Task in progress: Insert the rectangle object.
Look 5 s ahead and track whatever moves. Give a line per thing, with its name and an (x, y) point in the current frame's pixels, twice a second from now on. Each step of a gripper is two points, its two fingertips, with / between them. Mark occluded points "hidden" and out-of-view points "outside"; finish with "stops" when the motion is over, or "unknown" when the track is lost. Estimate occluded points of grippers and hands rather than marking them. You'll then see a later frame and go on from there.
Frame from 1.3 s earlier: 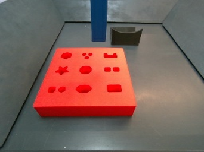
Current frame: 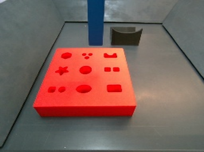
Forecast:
blue rectangular peg: (96, 15) (96, 18) (114, 26) (132, 32) (137, 35) (129, 43) (124, 50) (121, 56) (120, 60) stops
gripper: outside outside outside outside (161, 0)/(133, 1) (137, 26)/(116, 28) (136, 31)/(114, 33) (132, 39)/(111, 40) (130, 45)/(109, 46) (131, 45)/(110, 45) (131, 44)/(110, 44)

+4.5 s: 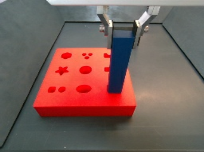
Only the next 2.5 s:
blue rectangular peg: (120, 62) (119, 61) (119, 60) (120, 59) (118, 62) (114, 76)
gripper: (131, 45)/(110, 45) (131, 44)/(110, 44) (130, 43)/(110, 43) (130, 42)/(110, 42) (129, 45)/(109, 45) (124, 63)/(106, 62)

